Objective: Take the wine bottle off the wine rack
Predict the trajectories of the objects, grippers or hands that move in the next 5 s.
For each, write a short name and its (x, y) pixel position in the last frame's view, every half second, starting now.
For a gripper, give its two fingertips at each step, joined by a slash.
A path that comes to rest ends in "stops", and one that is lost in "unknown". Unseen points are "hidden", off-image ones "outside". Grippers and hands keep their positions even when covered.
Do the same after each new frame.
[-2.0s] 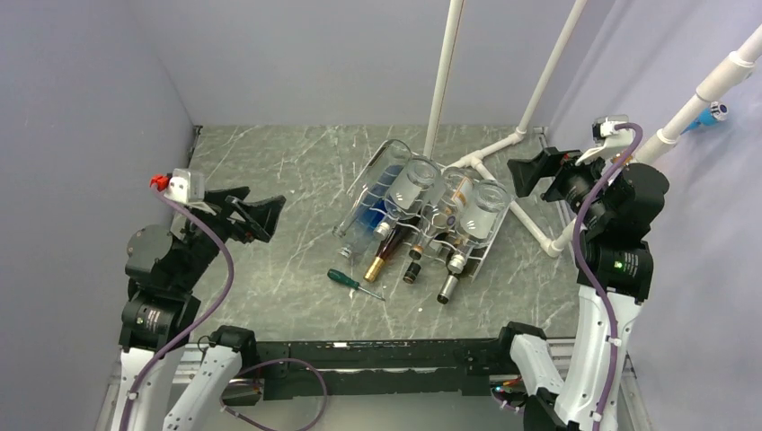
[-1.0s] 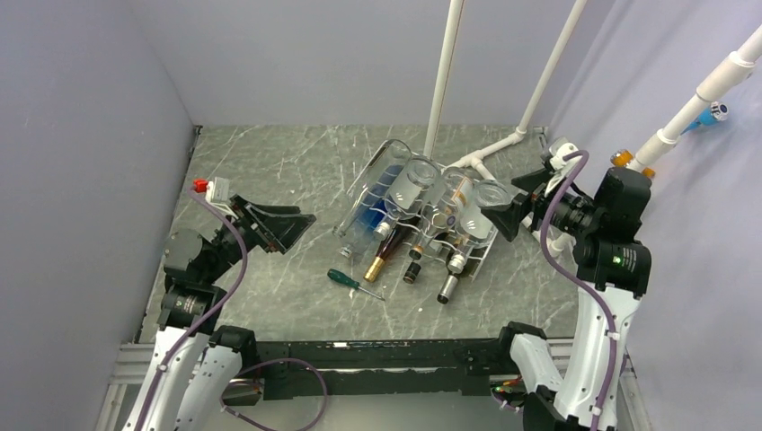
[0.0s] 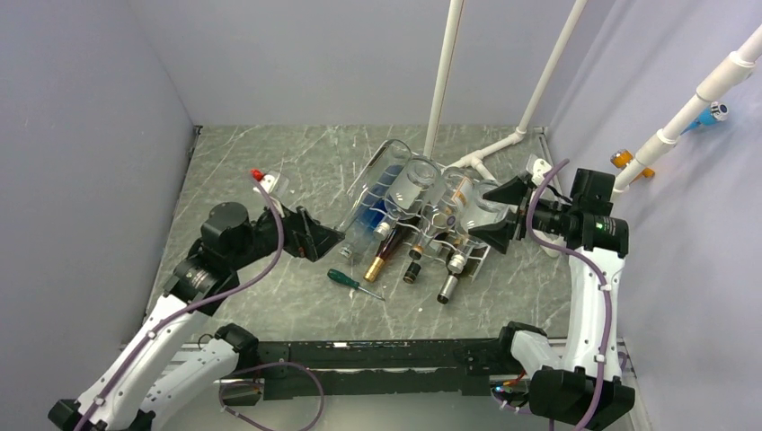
robot's left gripper: (320, 223)/(343, 233) (325, 215)/(354, 226) (324, 216)/(355, 227) (326, 216)/(357, 226) (328, 217)/(358, 227) (334, 215)/(364, 224) (335, 209)/(364, 220) (342, 204)/(366, 214) (348, 208)/(369, 218) (352, 212)/(370, 221) (356, 214)/(367, 220)

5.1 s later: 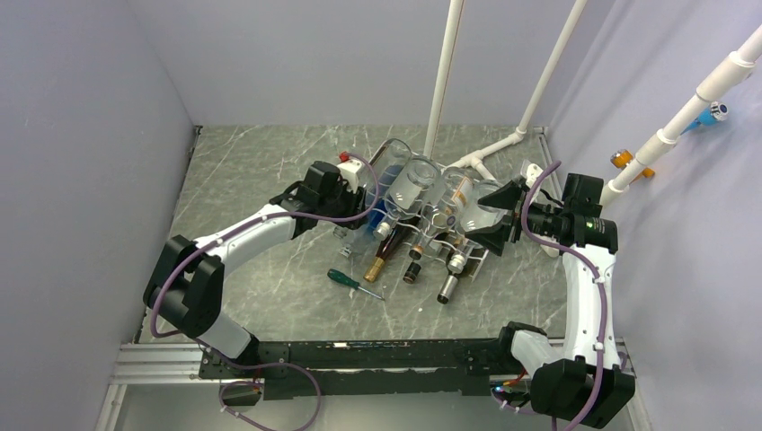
clear glass wine bottle: (373, 183) (367, 189) (362, 194) (360, 185) (356, 180) (348, 174) (339, 171) (328, 174) (320, 181) (315, 192) (309, 204)
robot's left gripper: (356, 214)/(367, 220) (349, 221)/(361, 226) (344, 223)/(355, 228) (342, 216)/(354, 220) (341, 212)/(353, 216) (336, 206)/(349, 208) (331, 205)/(343, 206) (324, 207)/(335, 204) (322, 215)/(332, 210) (318, 227)/(327, 220) (309, 237)/(319, 229)
robot's right gripper: (466, 232)/(478, 201) (465, 233)/(478, 201) (465, 233)/(478, 202) (465, 234)/(477, 203) (464, 234)/(477, 203) (464, 234)/(476, 202) (463, 234)/(476, 202) (463, 234)/(475, 203) (462, 234)/(474, 203) (459, 235)/(470, 204) (438, 219)/(442, 182)

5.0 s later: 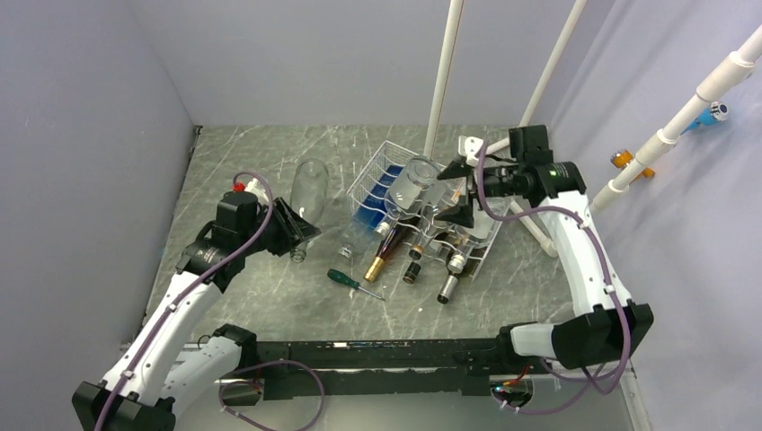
clear glass wine bottle: (308, 205) (300, 215) (292, 225) (293, 232) (293, 237) (296, 240) (299, 244) stops
robot's left gripper: (308, 237)/(318, 230) (288, 251)/(302, 248) (273, 255)/(288, 257) (273, 255)/(287, 260) (274, 266)/(288, 267) (279, 268)/(292, 265) (288, 272)/(300, 266) (288, 272)/(300, 267) (287, 275)/(299, 269) (285, 272)/(302, 264) (285, 270)/(304, 260)
robot's right gripper: (434, 216)/(437, 178) (382, 219)/(374, 181) (342, 228)/(329, 192) (322, 234)/(308, 202) (320, 240)/(302, 207) (320, 253)/(299, 222) (313, 263)/(290, 233) (310, 263)/(289, 234) (307, 266)/(287, 238) stops

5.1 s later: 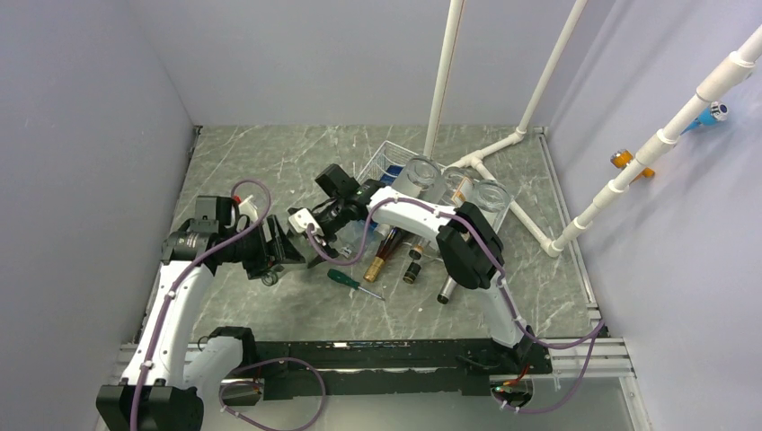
robot's left gripper: (285, 270)/(304, 259) (284, 255)/(304, 248) (282, 250)/(303, 244) (286, 239)/(305, 234) (280, 238)/(300, 232) (262, 240)/(288, 231) (249, 260)/(278, 245) (235, 281)/(262, 257) (223, 299)/(246, 268) (191, 294)/(215, 259) (166, 299)/(192, 262)
robot's right gripper: (306, 268)/(287, 240) (311, 263)/(292, 236) (310, 265)/(292, 237) (309, 263)/(293, 236) (308, 263)/(292, 236) (308, 262)/(292, 235) (310, 263)/(295, 236) (308, 271)/(294, 245) (306, 278)/(290, 248) (296, 287)/(277, 258) (286, 304)/(263, 280)

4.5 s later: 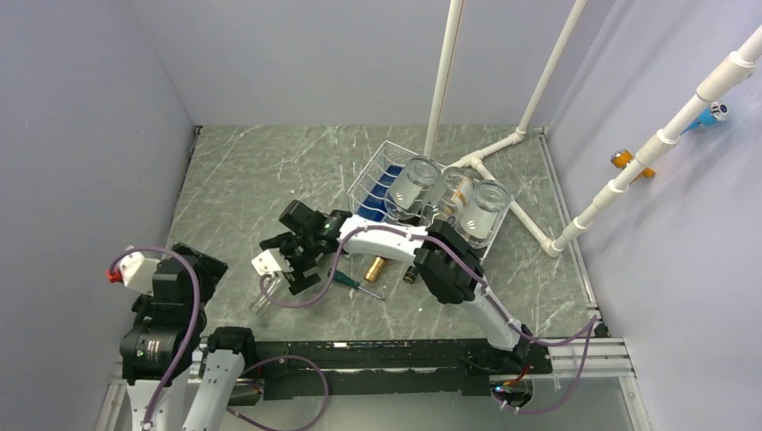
clear glass wine bottle: (298, 260) (298, 260) (298, 260) (293, 234) (292, 226) (290, 221) (289, 225) (294, 232) stops
robot's left gripper: (187, 294)/(211, 259) (165, 299)/(191, 263) (158, 301)/(187, 267) (151, 291)/(186, 265) (182, 267)/(221, 255) (212, 259)/(249, 252) (229, 254)/(264, 252) (245, 244)/(279, 250) (256, 223)/(289, 236) (267, 212)/(297, 223) (271, 201)/(299, 208)
robot's right gripper: (294, 289)/(275, 260) (286, 305)/(263, 282) (279, 300)/(269, 290) (256, 262)/(251, 248) (255, 219)/(255, 205) (254, 207)/(255, 195) (262, 215)/(261, 203) (274, 226)/(263, 194) (295, 214)/(287, 175) (308, 201)/(305, 165) (350, 228)/(343, 188)

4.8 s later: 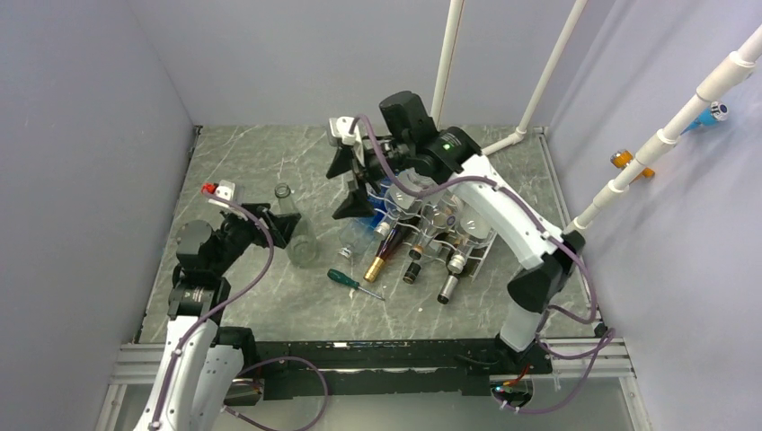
clear glass wine bottle: (296, 231) (295, 230) (291, 227) (267, 200) (242, 153) (234, 138) (229, 133) stops
robot's left gripper: (270, 205)/(299, 213) (281, 192)/(305, 199) (287, 192)/(298, 195) (257, 158)/(269, 160) (229, 114)/(241, 113) (224, 98)/(235, 98) (217, 94)/(228, 94) (197, 84)/(227, 82) (181, 104)/(218, 93) (207, 161)/(241, 153) (261, 202)/(289, 201)
robot's right gripper: (333, 216)/(327, 177) (378, 237)/(371, 198) (418, 233)/(416, 194) (444, 238)/(445, 199) (456, 238)/(461, 202) (462, 235)/(469, 200) (464, 234)/(472, 201) (464, 235)/(472, 201) (463, 240)/(471, 205) (462, 247)/(471, 211) (468, 242)/(482, 207)

